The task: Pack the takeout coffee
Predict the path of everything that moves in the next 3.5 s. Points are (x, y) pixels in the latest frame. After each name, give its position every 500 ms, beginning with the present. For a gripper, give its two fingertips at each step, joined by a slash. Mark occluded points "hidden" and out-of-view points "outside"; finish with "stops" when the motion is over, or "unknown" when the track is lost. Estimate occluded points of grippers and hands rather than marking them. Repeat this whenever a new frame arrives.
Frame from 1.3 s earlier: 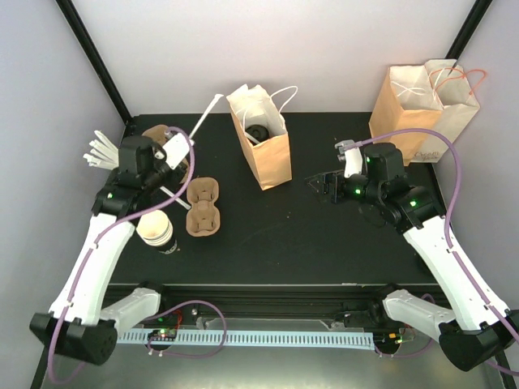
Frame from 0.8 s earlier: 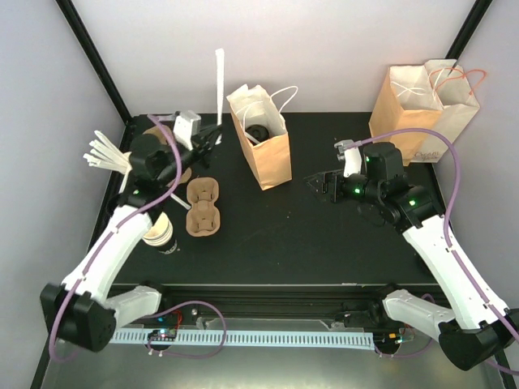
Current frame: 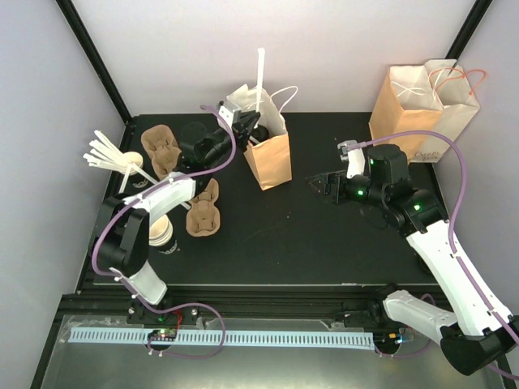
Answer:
robot's left gripper: (257, 112)/(259, 114) (251, 107)/(263, 117) (209, 136)/(236, 155) (204, 197)/(229, 209) (188, 187)/(218, 196) (165, 177)/(195, 181) (162, 174)/(191, 178) (162, 173)/(192, 177)
robot's right gripper: (306, 181)/(328, 177) (305, 181)/(328, 177) (310, 183)/(336, 178) (331, 199)/(359, 195) (336, 202)/(366, 193) (351, 187)/(381, 185) (359, 184)/(387, 184) (360, 175)/(389, 176)

